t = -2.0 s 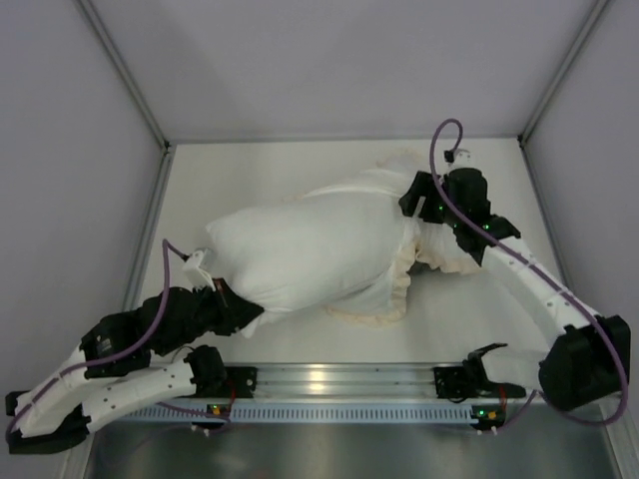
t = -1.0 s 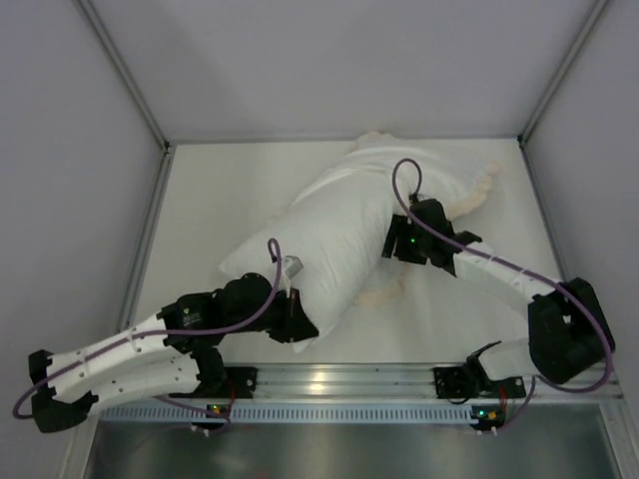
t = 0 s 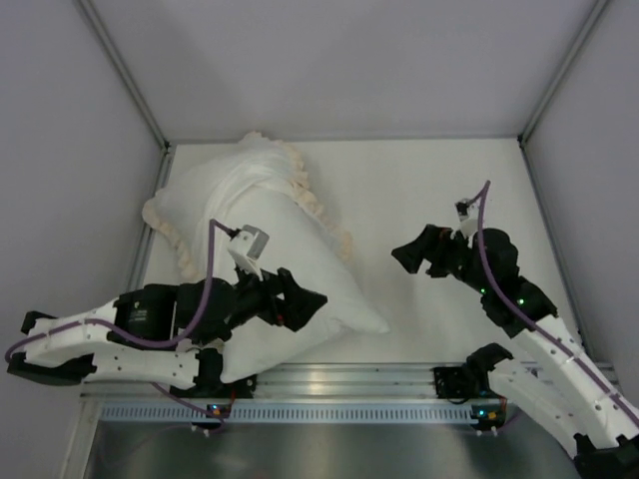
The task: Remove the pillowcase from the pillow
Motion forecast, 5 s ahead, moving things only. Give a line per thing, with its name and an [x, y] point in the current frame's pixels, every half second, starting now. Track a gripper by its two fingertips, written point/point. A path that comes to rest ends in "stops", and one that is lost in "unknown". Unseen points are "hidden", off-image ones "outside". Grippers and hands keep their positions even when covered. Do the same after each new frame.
white pillow: [274, 267] [274, 267] [274, 266] [278, 258] [307, 242] [321, 235] [321, 235] [321, 235] [321, 234] [320, 233] [363, 225]
ruffled white and grey pillowcase: [236, 210] [236, 210] [235, 210] [233, 210] [228, 221] [226, 228] [226, 228] [226, 228] [226, 228] [225, 228] [266, 234]
robot's left gripper: [295, 283]/[326, 298] [250, 281]/[278, 284] [254, 284]/[283, 286] [253, 286]/[281, 287] [264, 292]/[296, 295] [282, 305]/[313, 307] [295, 295]/[326, 296] [292, 292]/[314, 291] [297, 295]/[297, 295] [292, 295]/[292, 295] [276, 287]/[276, 287]
robot's right gripper: [393, 250]/[419, 250] [393, 317]/[403, 307] [371, 323]/[385, 319] [356, 315]/[357, 315] [410, 209]/[431, 217] [405, 268]/[418, 270] [397, 281]/[407, 286] [380, 280]/[390, 287] [378, 277]/[390, 284] [369, 275]/[369, 275] [447, 234]/[448, 234]

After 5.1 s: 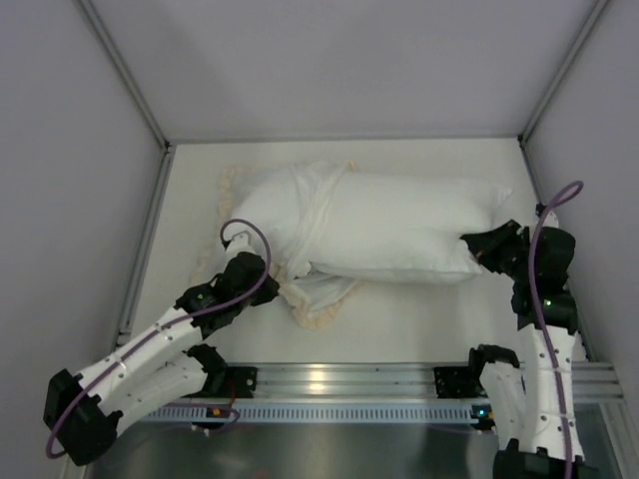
white pillow: [375, 224] [376, 221] [372, 210] [389, 201] [394, 200] [398, 196] [405, 193] [415, 193] [418, 193] [420, 190] [421, 182]
ruffled white and grey pillowcase: [278, 236] [282, 236] [285, 234] [302, 228] [307, 224] [312, 220] [321, 214] [279, 214] [250, 224] [227, 225] [211, 218]
robot's left gripper: [275, 286]/[275, 286] [275, 299]/[305, 295] [248, 268]/[280, 257] [238, 296]/[271, 284] [254, 294]/[270, 288] [261, 291]/[274, 285] [241, 229]/[241, 229] [107, 220]/[107, 220] [48, 234]/[48, 234] [38, 232]/[38, 232] [4, 234]/[4, 234]
robot's right gripper: [465, 236]/[467, 237] [450, 230]/[451, 231] [468, 207]/[469, 208] [488, 197]/[489, 198] [488, 193]/[489, 194] [490, 189]/[491, 190] [496, 178]/[496, 179] [512, 157]/[512, 158] [526, 151]/[526, 152] [531, 143]/[531, 145] [534, 136]/[534, 137]

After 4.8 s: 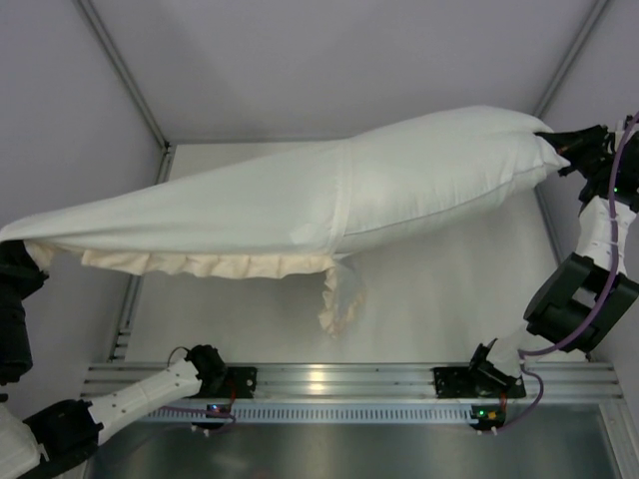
white pillow: [421, 182] [421, 182] [437, 196] [410, 203] [375, 202] [366, 200] [366, 200] [366, 200] [366, 200] [366, 200] [370, 195]
ruffled white and grey pillowcase: [215, 218] [205, 218] [166, 289] [180, 316] [210, 316] [219, 317] [228, 315] [230, 314] [230, 314] [222, 274] [235, 268]
robot's left gripper: [8, 237]/[8, 237] outside outside [67, 230]/[67, 230] [173, 206]/[173, 206] [235, 261]/[268, 263] [179, 257]/[210, 250] [151, 267]/[170, 263] [161, 270]/[180, 269] [169, 273]/[188, 273] [203, 275]/[230, 275]
robot's right gripper: [535, 136]/[535, 137] [534, 136]/[534, 138] [546, 137]/[546, 138] [527, 150]/[528, 151] [464, 212]/[479, 233] [434, 214]/[459, 221] [309, 326]/[328, 315] [236, 331]/[254, 320] [240, 329]/[246, 325] [248, 263]/[248, 262] [284, 292]/[312, 274]

